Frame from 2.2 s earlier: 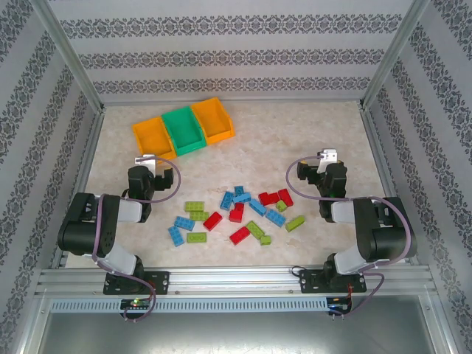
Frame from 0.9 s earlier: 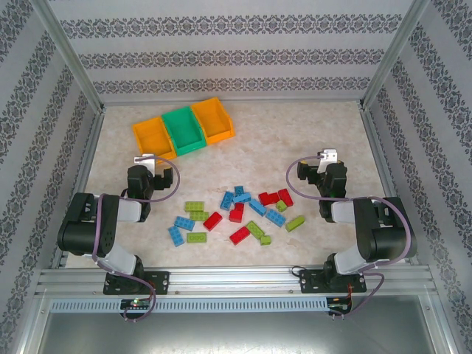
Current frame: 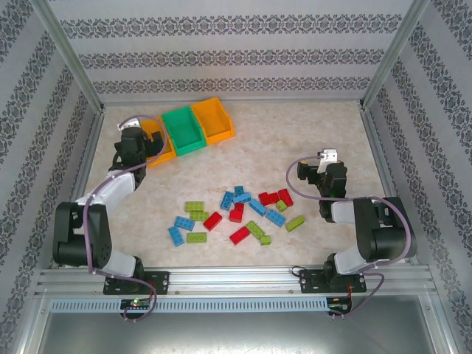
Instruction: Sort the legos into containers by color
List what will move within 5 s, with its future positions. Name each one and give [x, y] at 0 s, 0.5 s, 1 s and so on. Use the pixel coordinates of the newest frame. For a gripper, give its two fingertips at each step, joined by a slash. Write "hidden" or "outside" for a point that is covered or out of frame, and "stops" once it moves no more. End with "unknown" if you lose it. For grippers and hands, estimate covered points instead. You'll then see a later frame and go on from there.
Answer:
orange and green three-compartment bin: [184, 131] [184, 131] [184, 131] [191, 135] [206, 142] [219, 147] [232, 153] [241, 157] [243, 162] stops
robot's left gripper: [128, 142]/[153, 136] [135, 147]/[155, 139] [137, 162]/[150, 156] [144, 157]/[146, 156] [160, 163]/[163, 162] [173, 165]/[176, 165] [188, 168]/[191, 168] [191, 171]/[196, 170] [193, 176]/[203, 175] [192, 181]/[206, 179] [190, 177]/[205, 175]
robot's right gripper: [304, 161]/[329, 161] [304, 161]/[329, 161] [304, 161]/[329, 161] [303, 159]/[328, 159] [292, 166]/[315, 165] [296, 200]/[312, 205] [294, 214]/[308, 220] [291, 219]/[306, 225] [292, 218]/[306, 226] [292, 222]/[303, 228] [296, 222]/[299, 223]

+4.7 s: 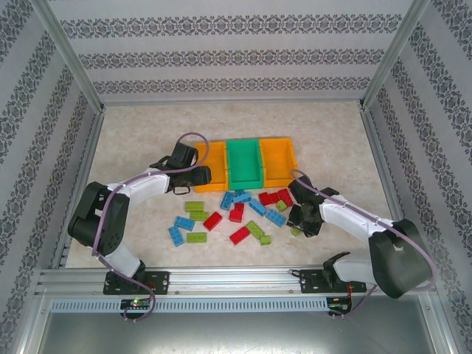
orange and green three-compartment bin: [245, 164] [245, 164] [245, 164] [245, 164] [243, 162] [243, 167] [241, 166] [239, 161] [234, 152] stops
long green lego brick: [298, 227] hidden [275, 163] [278, 167] [277, 167] [278, 171] [275, 170] [273, 167] [270, 157] hidden hidden
robot's left gripper: [192, 178]/[207, 176] [185, 178]/[203, 176] [176, 185]/[197, 183] [180, 195]/[200, 194] [182, 204]/[203, 204] [182, 207]/[202, 207] stops
robot's right gripper: [293, 225]/[303, 230] [291, 208]/[296, 209] [274, 163]/[279, 163] [275, 167]/[280, 167] [269, 166]/[282, 166] [269, 167]/[285, 168] [266, 168]/[282, 169] [265, 163]/[281, 164] [259, 150]/[279, 152] [271, 160]/[272, 160] [269, 157]/[283, 158]

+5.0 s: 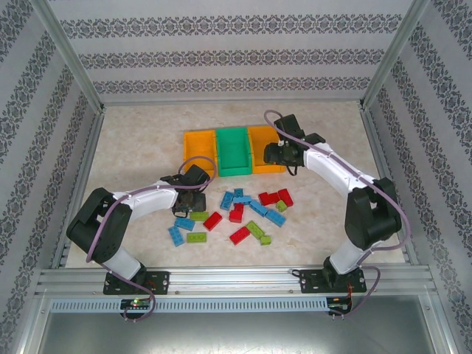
small green lego brick: [281, 206] [281, 206] [281, 206] [281, 206] hidden hidden hidden hidden hidden hidden [261, 150]
robot's left gripper: [183, 206]/[199, 205] [184, 201]/[200, 201] [213, 165]/[229, 166] [250, 140]/[265, 142] [255, 143]/[270, 145] [256, 144]/[270, 146] [251, 143]/[274, 145] [247, 146]/[270, 148] [235, 150]/[259, 152] [203, 171]/[228, 173] [198, 188]/[222, 190]
robot's right gripper: [269, 157]/[283, 158] [283, 172]/[308, 177] [287, 182]/[311, 187] [283, 189]/[304, 192] [275, 204]/[289, 205] [276, 208]/[289, 208] [276, 206]/[286, 205] [276, 204]/[282, 204] [274, 191]/[280, 190] [268, 149]/[274, 149] [257, 148]/[279, 149]

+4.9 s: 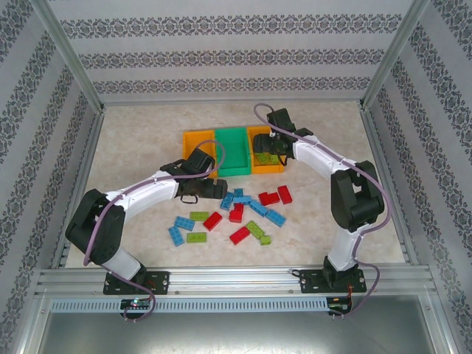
long red lego brick: [285, 195] [285, 195] hidden hidden hidden [284, 194] hidden [246, 155] [241, 157] [236, 160] [236, 160]
robot's left gripper: [197, 189]/[221, 191] [201, 186]/[225, 188] [201, 186]/[225, 188] [201, 186]/[225, 189] [201, 186]/[225, 189] [201, 186]/[225, 189] [200, 187]/[224, 190] [194, 181]/[219, 184] [183, 190]/[208, 192] [176, 204]/[202, 205] [173, 215]/[198, 219]
robot's right gripper: [259, 146]/[278, 147] [273, 177]/[295, 176] [279, 198]/[293, 195] [280, 204]/[293, 200] [282, 204]/[295, 199] [279, 201]/[294, 196] [282, 199]/[290, 196] [255, 169]/[262, 168] [233, 157]/[240, 157] [228, 152]/[242, 153] [231, 152]/[246, 154]

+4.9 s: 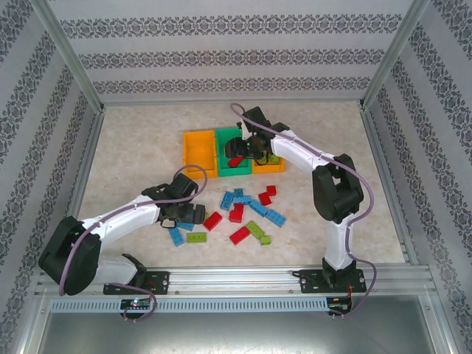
robot's left gripper: [173, 213]/[199, 216] [174, 219]/[196, 222] [175, 220]/[195, 223] [176, 223]/[194, 225] [177, 222]/[193, 224] [176, 218]/[192, 219] [179, 207]/[196, 207] [188, 177]/[205, 179] [191, 155]/[206, 155] [194, 153]/[211, 152] [192, 148]/[217, 145]
robot's right gripper: [229, 154]/[244, 155] [235, 149]/[249, 151] [237, 148]/[251, 151] [242, 149]/[256, 152] [245, 150]/[255, 152] [251, 156]/[254, 156] [264, 168]/[267, 168] [269, 188]/[274, 188] [269, 208]/[282, 206] [268, 221]/[286, 216] [268, 220]/[280, 216]

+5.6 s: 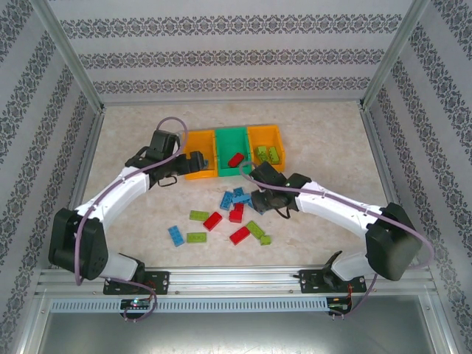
long blue lego brick: hidden hidden [201, 149] [200, 151] hidden [203, 152] [203, 152] [203, 152] [205, 153] [209, 154] [212, 154]
long blue lego brick: [176, 236] [176, 236] [176, 236] [176, 236] [175, 237] [176, 233] [181, 212] [193, 174] [200, 156] [200, 153] [201, 152]
robot's left gripper: [176, 166]/[200, 162] [159, 196]/[184, 188] [159, 227]/[182, 215] [164, 240]/[184, 226] [167, 241]/[182, 231] [167, 240]/[175, 235] [176, 213]/[184, 209] [189, 169]/[197, 166] [196, 149]/[205, 147] [194, 148]/[211, 143] [190, 151]/[213, 144]
robot's right gripper: [258, 202]/[265, 200] [203, 156]/[210, 155] [200, 149]/[206, 149] [193, 148]/[205, 148] [197, 154]/[211, 154] [207, 155]/[222, 154] [232, 176]/[248, 174] [249, 205]/[266, 203] [252, 227]/[269, 225] [255, 236]/[271, 233] [259, 240]/[273, 238]

